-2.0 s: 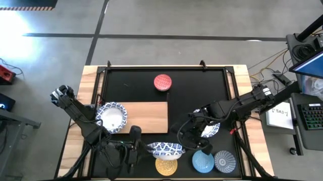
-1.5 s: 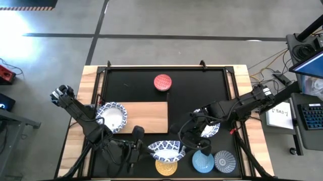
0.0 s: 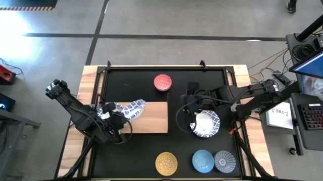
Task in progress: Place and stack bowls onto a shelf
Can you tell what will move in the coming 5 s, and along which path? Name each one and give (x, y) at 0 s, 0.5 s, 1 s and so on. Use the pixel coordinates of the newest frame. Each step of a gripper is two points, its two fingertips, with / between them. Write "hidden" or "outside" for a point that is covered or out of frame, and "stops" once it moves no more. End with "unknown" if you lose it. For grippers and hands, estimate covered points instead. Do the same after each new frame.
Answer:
blue-and-white patterned bowl: (132, 111) (122, 111) (118, 111) (118, 110) (117, 109) (115, 111) (115, 114) (115, 116) stops
left gripper: (123, 112)/(125, 115) (113, 112)/(115, 115) (109, 112)/(111, 115) (111, 113)/(113, 116) (112, 114)/(114, 117) (111, 118)/(113, 120) (112, 121)/(114, 123) (113, 123)/(117, 125) (115, 124)/(120, 127) (124, 127)/(130, 132) (133, 135)/(137, 143)
right gripper: (190, 119)/(198, 121) (190, 119)/(198, 120) (190, 119)/(198, 120) (190, 119)/(199, 120) (190, 119)/(199, 121) (190, 119)/(199, 121) (190, 119)/(199, 121) (190, 119)/(199, 121) (190, 119)/(199, 121) (189, 121)/(198, 124) (189, 127)/(197, 128)

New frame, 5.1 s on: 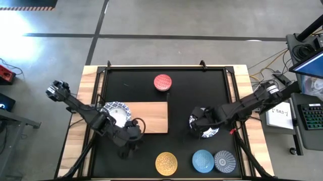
blue-and-white patterned bowl: (204, 123) (204, 123) (204, 123) (203, 124) (200, 126) (192, 137) (179, 144) (168, 147) (163, 145) (157, 144) (144, 127)
left gripper: (135, 137)/(138, 146) (135, 140)/(137, 150) (134, 137)/(136, 148) (135, 136)/(137, 146) (141, 135)/(140, 145) (146, 135)/(144, 147) (152, 138)/(150, 151) (155, 141)/(153, 152) (151, 142)/(150, 150) (147, 143)/(146, 148) (136, 129)/(137, 132)
right gripper: (189, 128)/(197, 129) (190, 132)/(196, 129) (192, 132)/(195, 130) (192, 133)/(195, 131) (194, 135)/(197, 134) (198, 140)/(199, 142) (191, 143)/(192, 147) (183, 144)/(185, 147) (181, 140)/(184, 145) (179, 136)/(183, 143) (177, 129)/(181, 138)

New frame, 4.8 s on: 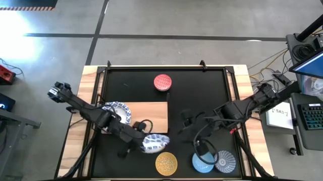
blue-and-white patterned bowl: (153, 143) (131, 110) (116, 109) (114, 111) (115, 116) stops
left gripper: (144, 143)/(144, 147) (124, 115)/(127, 118) (113, 116)/(116, 118) (113, 117)/(116, 119) (115, 121)/(118, 124) (122, 126)/(125, 131) (129, 130)/(132, 138) (136, 135)/(139, 145) stops
right gripper: (178, 133)/(182, 142) (177, 124)/(180, 133) (180, 123)/(183, 132) (180, 123)/(183, 132) (180, 124)/(183, 133) (185, 133)/(190, 140) (191, 141)/(196, 148) (196, 150)/(203, 156) (195, 151)/(202, 156) stops

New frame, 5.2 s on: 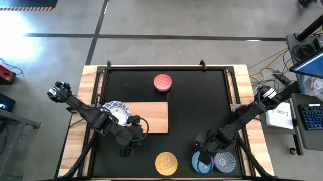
light blue bowl: (203, 162) (203, 162) (199, 162) (190, 155) (175, 138) (166, 108) (158, 85) (150, 76) (145, 73) (143, 73) (145, 78)
left gripper: (136, 135)/(139, 145) (136, 135)/(139, 145) (136, 135)/(139, 145) (139, 132)/(141, 141) (146, 124)/(147, 132) (145, 110)/(148, 117) (137, 94)/(143, 100) (133, 84)/(140, 89) (133, 78)/(141, 82) (134, 76)/(142, 83) (138, 81)/(142, 85)
right gripper: (197, 153)/(199, 156) (197, 153)/(199, 156) (196, 152)/(198, 155) (191, 145)/(192, 149) (180, 130)/(180, 133) (174, 102)/(173, 105) (168, 80)/(167, 83) (159, 70)/(159, 74) (154, 67)/(154, 70) (153, 67)/(153, 71) (155, 72)/(154, 77)

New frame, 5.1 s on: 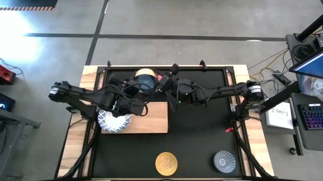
light blue bowl: (146, 79) (150, 85) (153, 90) (153, 107) (147, 123) (148, 119) stops
left gripper: (139, 82)/(142, 85) (142, 86)/(144, 89) (146, 90)/(147, 93) (146, 103)/(148, 105) (142, 116)/(145, 117) (145, 111)/(147, 113) (146, 111)/(148, 113) (145, 109)/(148, 111) (143, 107)/(151, 109) (149, 96)/(158, 98) (153, 88)/(162, 90)
right gripper: (155, 73)/(155, 78) (160, 77)/(159, 85) (164, 81)/(163, 91) (171, 93)/(175, 104) (180, 98)/(184, 108) (185, 101)/(188, 110) (186, 101)/(189, 111) (187, 102)/(191, 111) (188, 102)/(192, 112) (189, 99)/(193, 108) (190, 95)/(194, 105)

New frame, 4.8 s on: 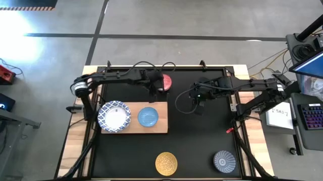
red patterned bowl: (163, 82) (163, 82) (162, 84) (159, 91) (156, 98) (153, 104) (147, 110) (148, 112) (148, 114) stops
left gripper: (152, 89)/(161, 91) (154, 87)/(162, 89) (156, 89)/(160, 89) (153, 94)/(156, 94) (150, 100)/(153, 99) (146, 106)/(149, 105) (141, 113)/(144, 112) (142, 115)/(145, 114) (142, 117)/(145, 116) (142, 119)/(147, 117) (141, 120)/(148, 117)
right gripper: (190, 96)/(194, 106) (190, 94)/(194, 103) (190, 94)/(194, 103) (192, 95)/(195, 104) (193, 96)/(197, 105) (195, 99)/(198, 108) (197, 108)/(201, 117) (198, 114)/(202, 123) (199, 120)/(203, 128) (202, 127)/(206, 135) (206, 146)/(214, 153)

